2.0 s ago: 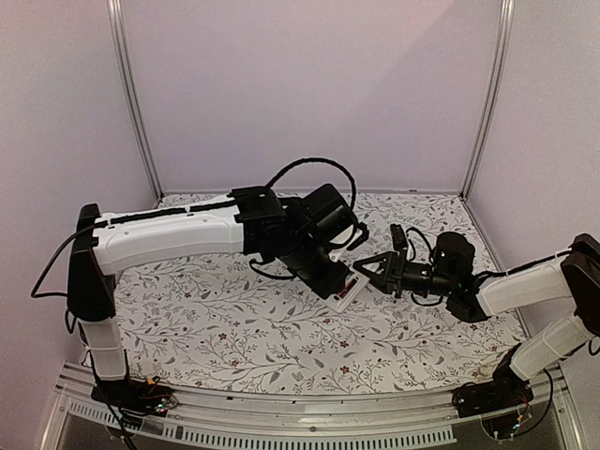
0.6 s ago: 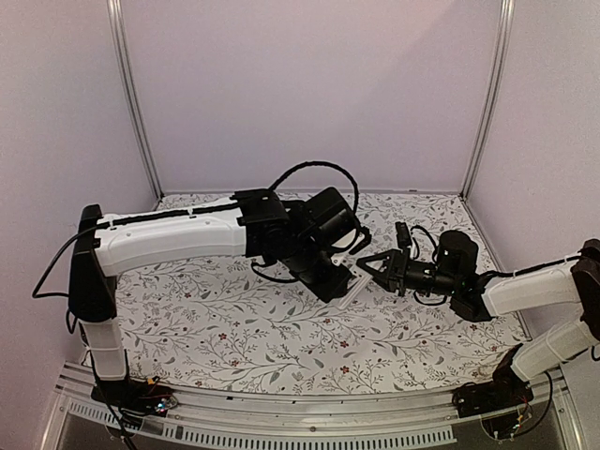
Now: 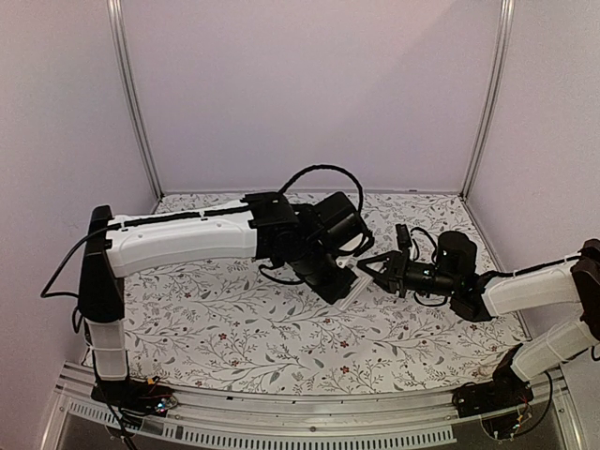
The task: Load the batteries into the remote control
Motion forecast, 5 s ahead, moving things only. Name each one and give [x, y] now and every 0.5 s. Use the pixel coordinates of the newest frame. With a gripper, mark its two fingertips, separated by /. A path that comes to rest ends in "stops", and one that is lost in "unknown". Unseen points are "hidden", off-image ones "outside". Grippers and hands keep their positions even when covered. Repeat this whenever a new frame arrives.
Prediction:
robot's left gripper: [338, 289]/[345, 294] [338, 289]/[346, 296] [335, 286]/[349, 298] [323, 281]/[354, 308] [314, 265]/[344, 284] [325, 274]/[342, 279] [328, 279]/[340, 283] [331, 283]/[340, 286] [331, 287]/[340, 293] [329, 293]/[339, 301] [304, 274]/[330, 295]

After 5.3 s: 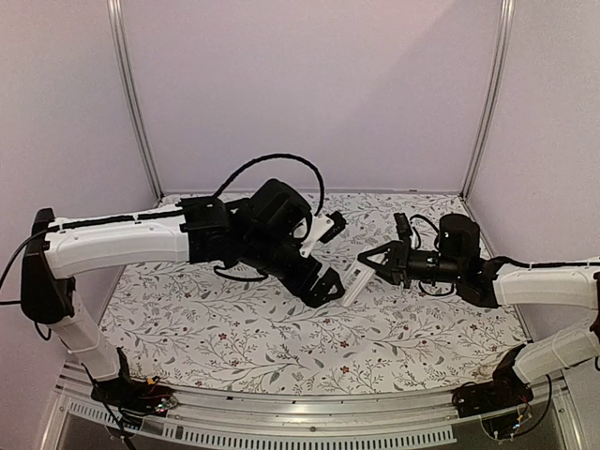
white remote control: [357, 279] [357, 279] [357, 273] [355, 248] [364, 226] [363, 225] [358, 226] [350, 273] [348, 305] [344, 309] [343, 310]
robot's left gripper: [313, 269]/[343, 295] [330, 282]/[359, 305] [344, 284]/[361, 295] [346, 262]/[356, 269] [363, 242]/[364, 250] [362, 244]/[364, 249] [315, 236]/[326, 247] [240, 231]/[269, 232] [228, 241]/[261, 242] stops
robot's right gripper: [360, 258]/[362, 263] [358, 258]/[360, 262] [359, 256]/[363, 261] [365, 222]/[370, 235] [370, 209]/[360, 212] [363, 208]/[356, 209] [357, 211]/[356, 215] [338, 261]/[353, 259] [332, 301]/[348, 293] [329, 307]/[345, 297] [321, 310]/[343, 298]

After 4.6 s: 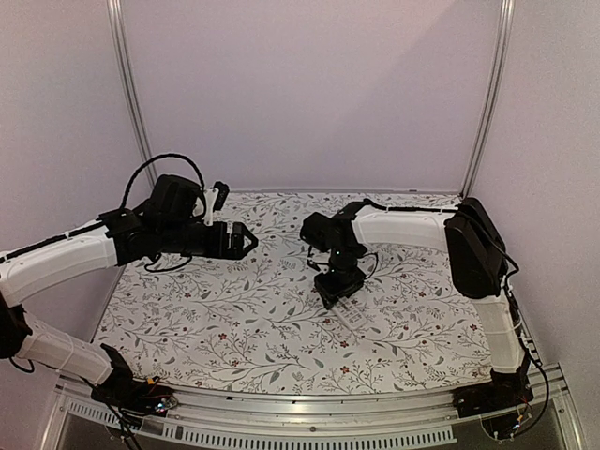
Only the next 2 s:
robot's right gripper: [328, 307]/[344, 298] [322, 308]/[344, 297] [368, 293]/[391, 281] [365, 307]/[386, 293] [347, 322]/[368, 307]

